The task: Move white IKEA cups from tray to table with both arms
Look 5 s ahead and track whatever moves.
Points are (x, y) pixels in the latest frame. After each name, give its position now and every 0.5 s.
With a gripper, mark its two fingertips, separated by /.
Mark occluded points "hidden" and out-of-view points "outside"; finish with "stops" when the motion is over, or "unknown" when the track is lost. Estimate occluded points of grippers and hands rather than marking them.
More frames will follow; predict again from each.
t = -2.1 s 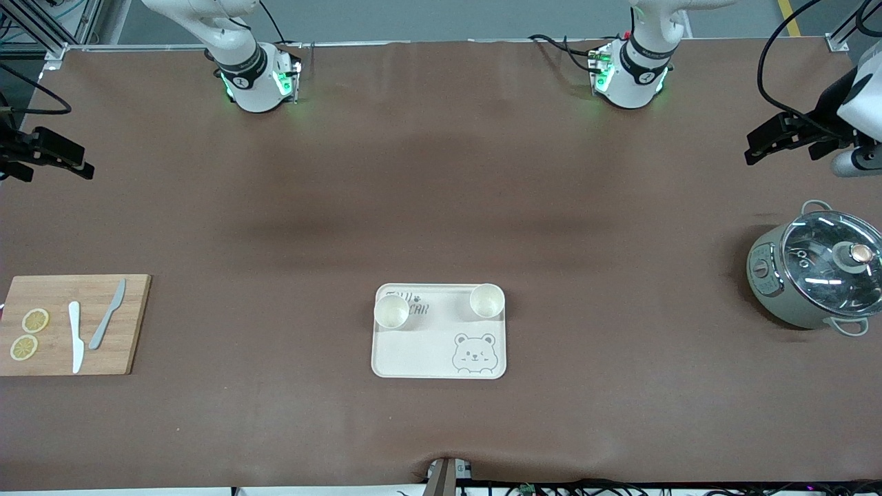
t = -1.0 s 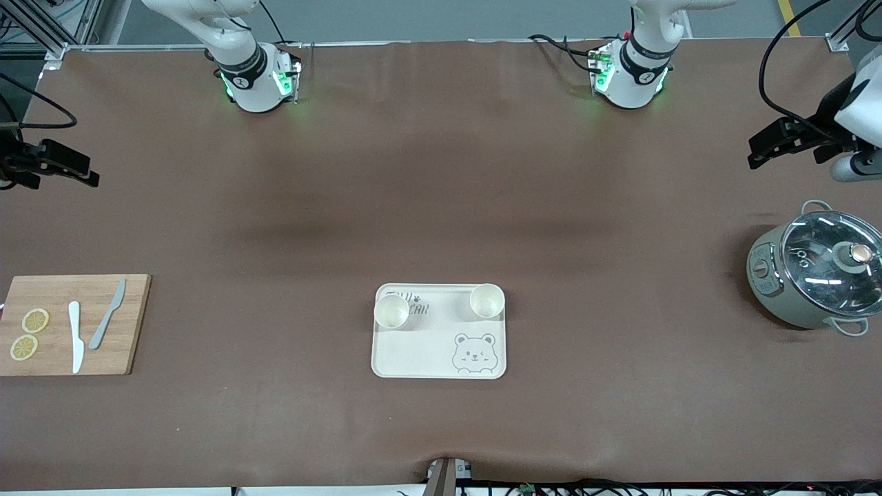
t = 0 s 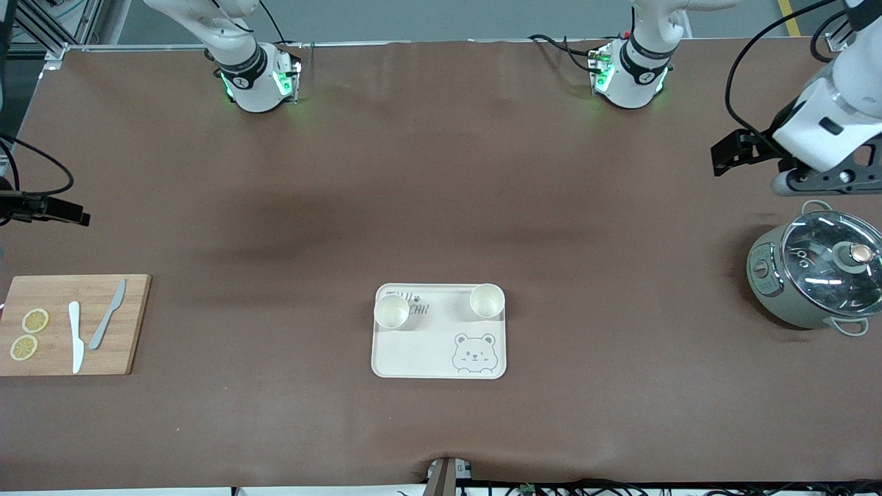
white cup: (487, 300) (487, 300) (487, 300) (487, 300) (487, 300) (487, 300) (487, 300) (487, 300) (487, 302) (491, 308) (506, 319)
robot's left gripper: (716, 172)/(775, 170) (667, 186)/(722, 189) (630, 203)/(682, 209) (590, 229)/(638, 239) (550, 249)/(593, 262) (512, 266)/(553, 274) (482, 286)/(521, 285) (481, 304)/(516, 303) (494, 306)/(501, 305) (501, 310)/(502, 310) (517, 323)/(519, 323)
robot's right gripper: (35, 218)/(86, 222) (53, 253)/(94, 259) (67, 275)/(111, 279) (72, 281)/(115, 287) (106, 272)/(144, 286) (146, 276)/(182, 295) (176, 280)/(210, 301) (190, 276)/(222, 300) (226, 276)/(256, 303) (306, 282)/(330, 312) (347, 285)/(369, 315)

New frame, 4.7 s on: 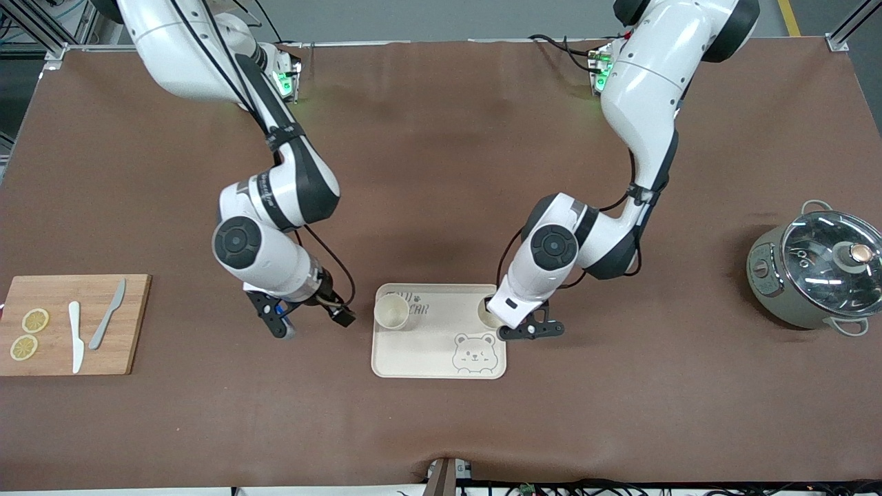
white cup: (391, 311) (391, 311) (391, 311) (386, 316) (345, 304) (279, 272) (239, 250) (231, 245) (222, 240) stops
white cup: (493, 311) (514, 324) (581, 323) (621, 305) (631, 288) stops
robot's left gripper: (505, 316)/(507, 316) (526, 328)/(528, 328) (586, 333)/(588, 333) (642, 301)/(643, 301) (641, 287)/(642, 287) (638, 287)/(658, 281) (647, 287)/(685, 277) (668, 279)/(710, 272) (691, 244)/(740, 243) (709, 213)/(761, 212) (723, 188)/(778, 187)
robot's right gripper: (328, 286)/(351, 316) (357, 281)/(379, 311) (378, 290)/(388, 305) (385, 307)/(386, 308) (333, 297)/(334, 298) (268, 258)/(269, 259) (197, 240)/(198, 240) (192, 235)/(193, 236) (202, 233)/(203, 233) (200, 235)/(208, 237) (171, 230)/(202, 237)

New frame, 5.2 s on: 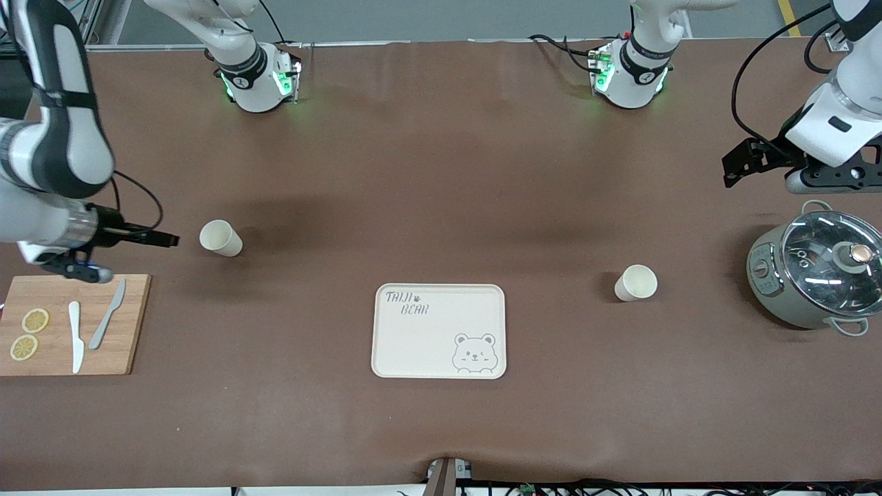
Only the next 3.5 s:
robot's left gripper: (728, 184)/(784, 183) (736, 181)/(794, 180) (741, 175)/(800, 174) (735, 182)/(792, 181) stops
robot's right gripper: (141, 232)/(176, 241) (64, 256)/(103, 269) (49, 228)/(91, 242) (14, 165)/(69, 178) (35, 164)/(88, 174) stops

